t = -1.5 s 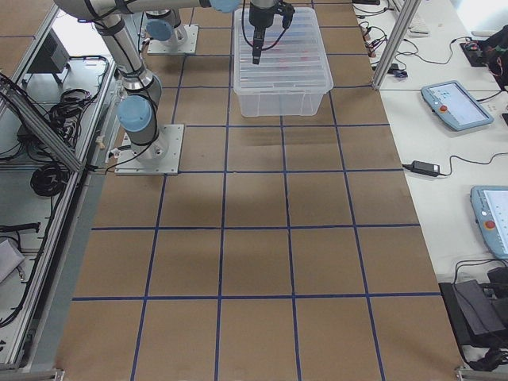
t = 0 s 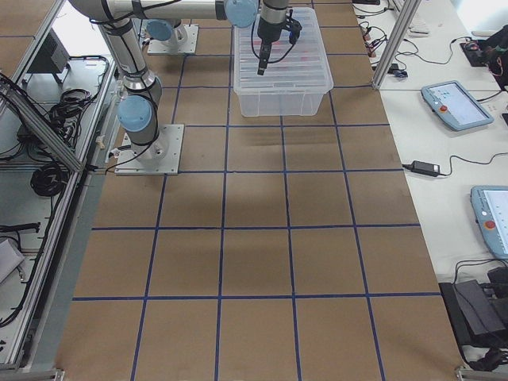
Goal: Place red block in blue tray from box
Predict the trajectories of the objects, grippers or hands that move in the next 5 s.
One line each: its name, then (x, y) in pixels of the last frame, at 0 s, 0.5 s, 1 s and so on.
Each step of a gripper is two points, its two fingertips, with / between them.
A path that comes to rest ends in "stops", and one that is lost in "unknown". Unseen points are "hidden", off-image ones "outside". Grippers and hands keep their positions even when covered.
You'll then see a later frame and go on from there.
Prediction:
clear plastic box lid: (279, 46) (279, 46) (279, 46) (279, 46) (280, 51) (280, 57) (281, 62) (281, 68) (282, 75) (282, 79) (282, 81)
robot's left gripper: outside outside outside outside outside outside outside outside outside/(271, 2) outside/(271, 8) (275, 15)/(272, 25)
robot's right gripper: (265, 62)/(263, 77) (275, 75)/(274, 90) (282, 83)/(280, 98) (285, 87)/(285, 102) (286, 93)/(286, 107) (288, 103)/(289, 118) (289, 109)/(291, 124) (289, 119)/(293, 135) (290, 123)/(295, 138) stops

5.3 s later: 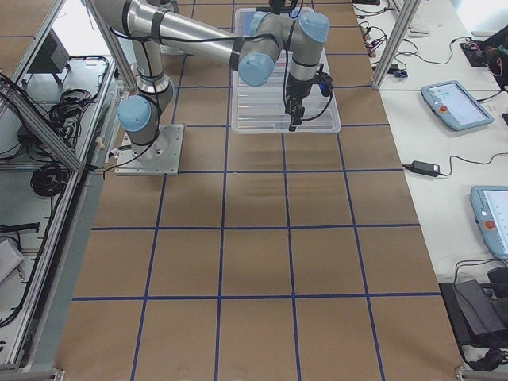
robot's left gripper: (275, 21)/(271, 31) (274, 28)/(271, 38) (275, 30)/(272, 40) (275, 34)/(272, 44) (276, 40)/(273, 50) (276, 41)/(273, 51) (275, 43)/(273, 50) (276, 45)/(275, 48) (279, 39)/(279, 43) (280, 27)/(279, 30) (279, 7)/(279, 10)
robot's right gripper: (289, 115)/(293, 132) (279, 96)/(282, 113) (276, 95)/(278, 111) (276, 94)/(279, 111) (276, 96)/(277, 112) stops

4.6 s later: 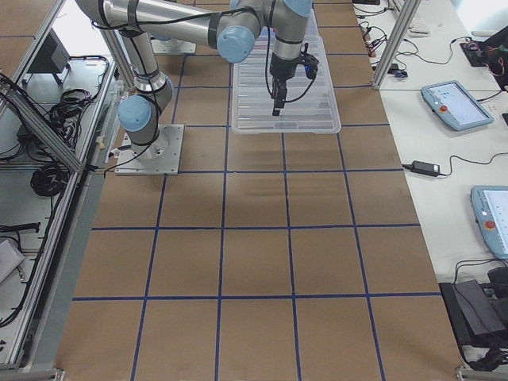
robot's left gripper: (280, 23)/(279, 27) (279, 4)/(279, 7) outside (275, 6)/(274, 8) (273, 14)/(273, 17) outside/(275, 1) outside outside outside outside outside
robot's right gripper: (274, 99)/(276, 115) (275, 99)/(276, 115) (275, 99)/(277, 115) (276, 100)/(277, 115) (276, 102)/(276, 118) (278, 104)/(279, 120) (278, 111)/(279, 126) (281, 126)/(281, 143) (282, 135)/(282, 152) (282, 139)/(283, 156) (283, 139)/(283, 157)

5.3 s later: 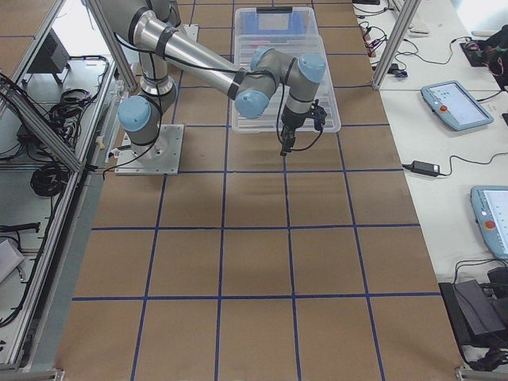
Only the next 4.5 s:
clear plastic box lid: (282, 80) (281, 72) (281, 64) (281, 57) (280, 51) (280, 49) stops
robot's right gripper: (283, 136)/(283, 154) (284, 129)/(284, 147) (285, 118)/(284, 134) (285, 106)/(282, 121) (284, 100)/(280, 114) (283, 97)/(280, 112) (284, 95)/(280, 110) (284, 92)/(280, 108) (286, 77)/(282, 93) (272, 59)/(268, 75)

